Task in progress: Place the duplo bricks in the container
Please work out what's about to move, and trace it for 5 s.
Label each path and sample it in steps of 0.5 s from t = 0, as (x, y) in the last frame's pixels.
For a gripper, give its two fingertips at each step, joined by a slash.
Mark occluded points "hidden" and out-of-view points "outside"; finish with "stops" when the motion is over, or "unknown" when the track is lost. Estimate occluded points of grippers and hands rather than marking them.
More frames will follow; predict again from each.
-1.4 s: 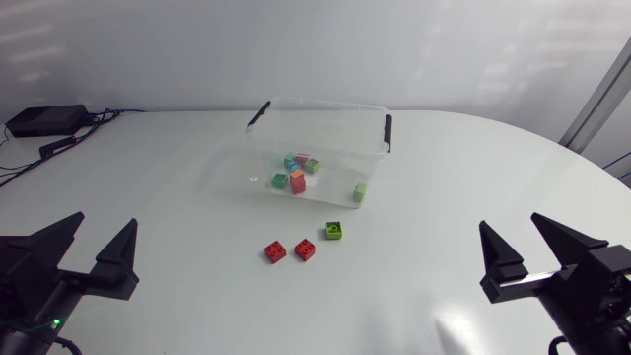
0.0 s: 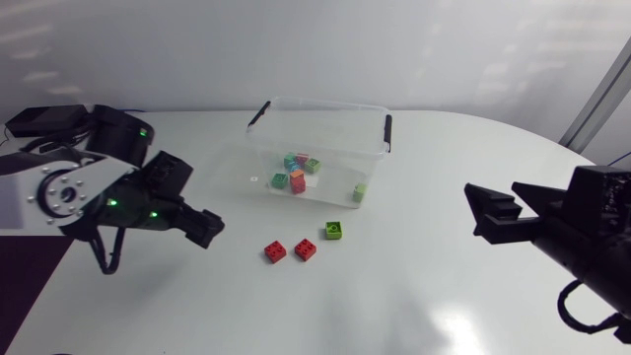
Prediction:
red duplo brick: (275, 251) (268, 244) (261, 236) (254, 229) (224, 128) (265, 100) (279, 157) (280, 182) (278, 183) hidden hidden
red duplo brick: (305, 249) (305, 249) (305, 249) (305, 249) (305, 249) (305, 249) (305, 249) (305, 249) (305, 249) (305, 249) (302, 215)
lime green duplo brick: (333, 230) hidden hidden hidden (333, 230) (338, 231) (361, 172) (363, 110) (344, 155) (338, 168) (338, 168)
robot's left gripper: (191, 216)/(225, 236) (251, 238)/(273, 268) (271, 250)/(281, 270) (253, 233)/(259, 246) (225, 135)/(235, 146) (265, 104)/(276, 112) (274, 108)/(299, 122) (257, 154)/(286, 184) (295, 231)/(313, 268) (295, 240)/(310, 269) (296, 245)/(302, 256)
robot's right gripper: (462, 188)/(512, 187) (418, 211)/(459, 218) (363, 220)/(402, 221) (335, 236)/(367, 231) (325, 229)/(353, 225) (332, 235)/(347, 232) (349, 212)/(364, 210) (359, 97)/(376, 98) (347, 98)/(392, 98) (419, 157)/(473, 158) (440, 217)/(492, 218)

